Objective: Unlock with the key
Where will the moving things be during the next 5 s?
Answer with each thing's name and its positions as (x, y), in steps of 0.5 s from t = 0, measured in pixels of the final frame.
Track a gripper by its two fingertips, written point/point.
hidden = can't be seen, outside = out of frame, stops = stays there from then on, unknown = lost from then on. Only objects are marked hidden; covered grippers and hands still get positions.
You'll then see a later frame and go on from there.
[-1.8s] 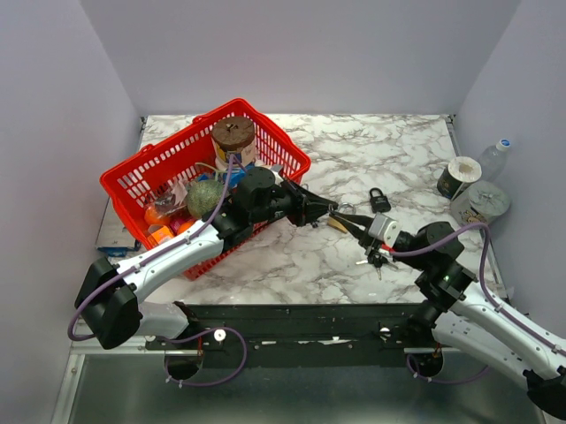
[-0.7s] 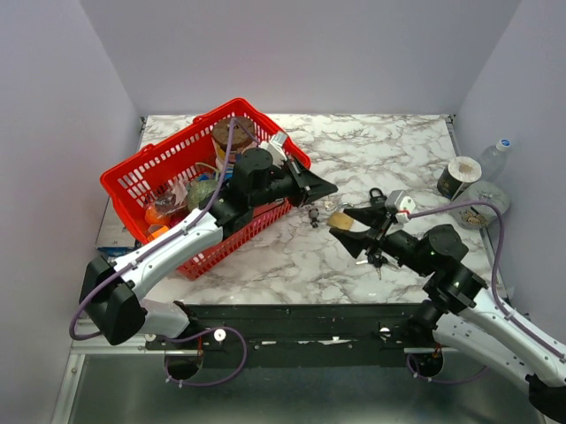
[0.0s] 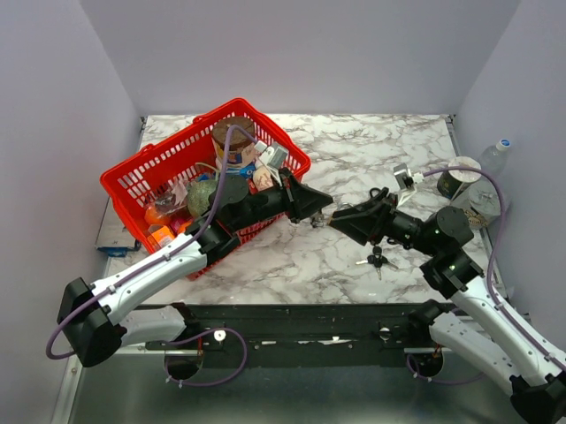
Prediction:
red plastic basket of groceries: (205, 185) (205, 185) (205, 185) (205, 185) (204, 184) (201, 181) (194, 175) stops
small silver key: (336, 205) (337, 207) (338, 208) (351, 201) (365, 200) (366, 208) (366, 215) (377, 215) (379, 219) (376, 225) (374, 231)
robot's left gripper: (333, 198)/(333, 198) (341, 199)/(341, 199) (342, 200)/(342, 200) (339, 197)/(344, 202) (329, 213)/(347, 229) (297, 208)/(315, 224) (281, 184)/(301, 198) (331, 203)/(350, 218) (329, 211)/(350, 223) (331, 216)/(350, 228) (334, 219)/(346, 226)
robot's right gripper: (331, 220)/(333, 214) (326, 227)/(329, 219) (322, 223)/(325, 217) (326, 218)/(326, 218) (366, 202)/(366, 202) (367, 208)/(367, 208) (366, 217)/(366, 217) (375, 218)/(375, 218) (381, 219)/(381, 219) (381, 220)/(381, 220) (377, 229)/(377, 229)

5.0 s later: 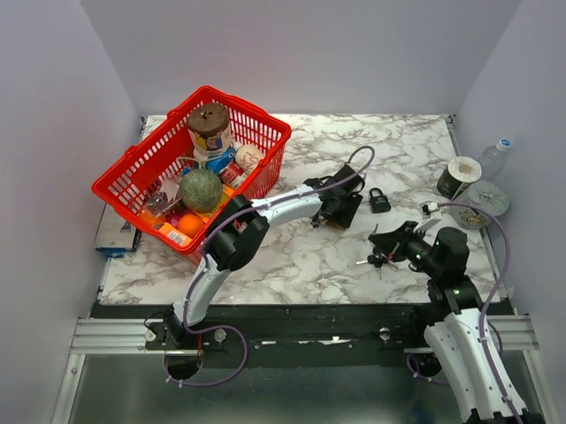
large brass padlock: (339, 217) (333, 218) (326, 218) (327, 218) (328, 217) (329, 217) (330, 215) (332, 214) stops
small silver key: (374, 231) (352, 235) (329, 238) (327, 237) (325, 237) (326, 236) (328, 235) (329, 233) (331, 231) stops
robot's left gripper: (332, 218)/(346, 225) (320, 223)/(335, 222) (321, 223)/(337, 221) (321, 223)/(337, 221) (322, 223)/(337, 221) (323, 222)/(338, 220) (324, 221)/(340, 220) (324, 220)/(340, 219) (325, 219)/(341, 218) stops
robot's right gripper: (371, 236)/(371, 236) (339, 259)/(339, 259) (328, 243)/(328, 243) (325, 241)/(325, 241) (325, 242)/(325, 242) (327, 240)/(327, 240) (329, 238)/(329, 238) (328, 236)/(328, 236) (329, 235)/(329, 235) (334, 232)/(334, 232) (333, 229)/(333, 229)

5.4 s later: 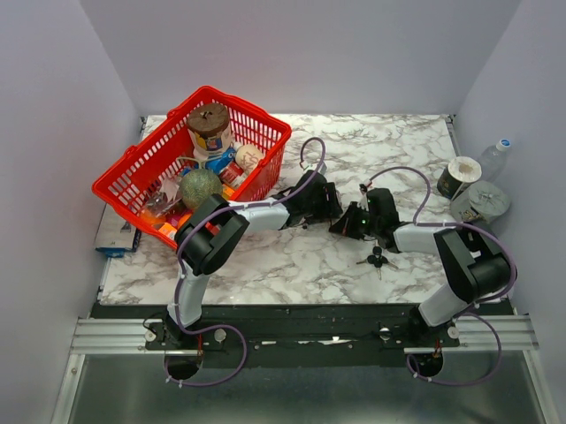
small silver key: (331, 225) (332, 223) (335, 221) (336, 221) (335, 223) (335, 226) (334, 228) (334, 230) (333, 231) (333, 235) (335, 239)
robot's right gripper: (332, 227)/(332, 227) (331, 224)/(331, 224) (336, 217)/(336, 217) (334, 214)/(334, 214) (333, 215)/(333, 215) (333, 214)/(333, 214) (332, 221)/(337, 222) (335, 223)/(344, 225) (331, 231)/(340, 233) (330, 231)/(340, 234) (341, 236)/(341, 236)

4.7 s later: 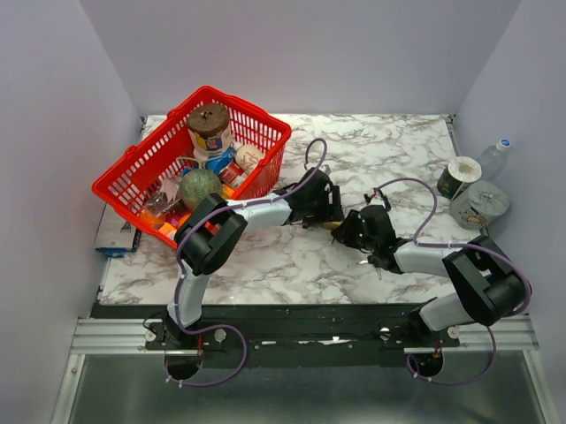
small silver key: (333, 238) (343, 235) (352, 228) (351, 223) (347, 222) (345, 234) (335, 260) (328, 276) (326, 280) (328, 276) (340, 249)
robot's left gripper: (323, 219)/(342, 218) (318, 216)/(341, 218) (333, 188)/(350, 203) (340, 228)/(344, 239) (347, 229)/(347, 234) (348, 234)/(348, 234) (330, 272)/(330, 272) (325, 285)/(325, 285) (323, 286)/(323, 286) (325, 275)/(327, 279) (322, 227)/(339, 243)
robot's right gripper: (333, 232)/(338, 233) (350, 236)/(350, 236) (365, 215)/(365, 215) (357, 214)/(357, 214) (351, 214)/(351, 214) (349, 220)/(354, 217) (343, 249)/(349, 243) (330, 271)/(332, 268) (328, 276)/(328, 275) (331, 272)/(331, 272) (344, 249)/(344, 249)

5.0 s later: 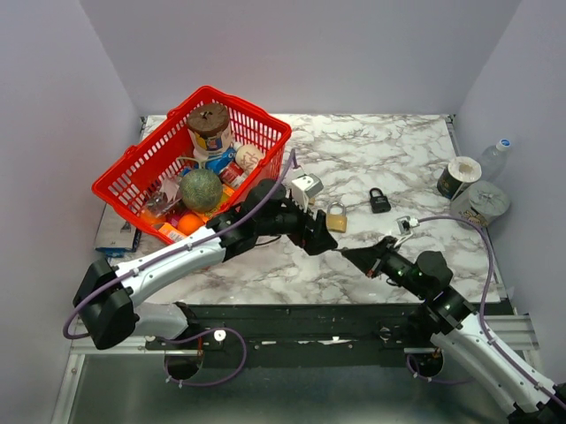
small silver key: (340, 250) (343, 238) (344, 233) (342, 231) (336, 244) (326, 260) (322, 268) (322, 268) (330, 261) (352, 247) (358, 246)
robot's left gripper: (321, 228)/(337, 244) (330, 230)/(342, 236) (337, 226)/(343, 229) (340, 228)/(341, 229) (333, 239)/(333, 239) (321, 259)/(321, 259) (321, 264)/(321, 264) (323, 264)/(323, 264) (327, 237)/(336, 250) (324, 210)/(344, 215) (315, 207)/(339, 207)
robot's right gripper: (344, 251)/(344, 251) (347, 238)/(347, 238) (346, 234)/(346, 234) (345, 232)/(345, 232) (348, 239)/(355, 233) (329, 269)/(332, 264) (324, 268)/(325, 264) (323, 271)/(323, 270) (328, 265)/(328, 265) (353, 251)/(353, 251) (357, 250)/(357, 250)

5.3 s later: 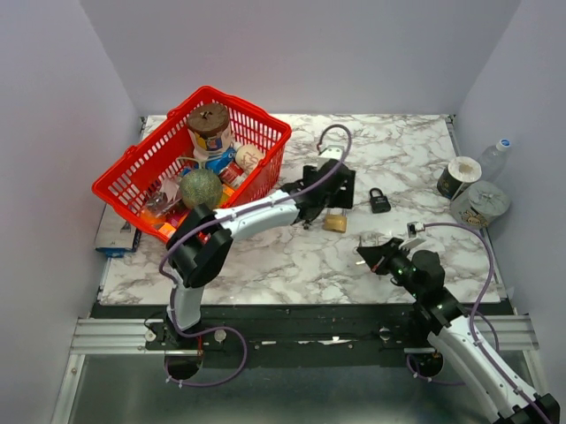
small silver key: (360, 243) (360, 243) (359, 245) (358, 246) (354, 249) (345, 251) (335, 241) (333, 237) (334, 236) stops
robot's left gripper: (320, 192)/(346, 196) (339, 188)/(365, 195) (326, 208)/(352, 213) (324, 216)/(347, 221) (325, 219)/(343, 222) (325, 219)/(343, 217) stops
robot's right gripper: (360, 248)/(360, 248) (360, 248)/(360, 248) (358, 250)/(358, 250) (357, 251)/(357, 251) (356, 252)/(356, 252) (347, 258)/(347, 258) (333, 245)/(333, 245) (337, 240)/(337, 240) stops

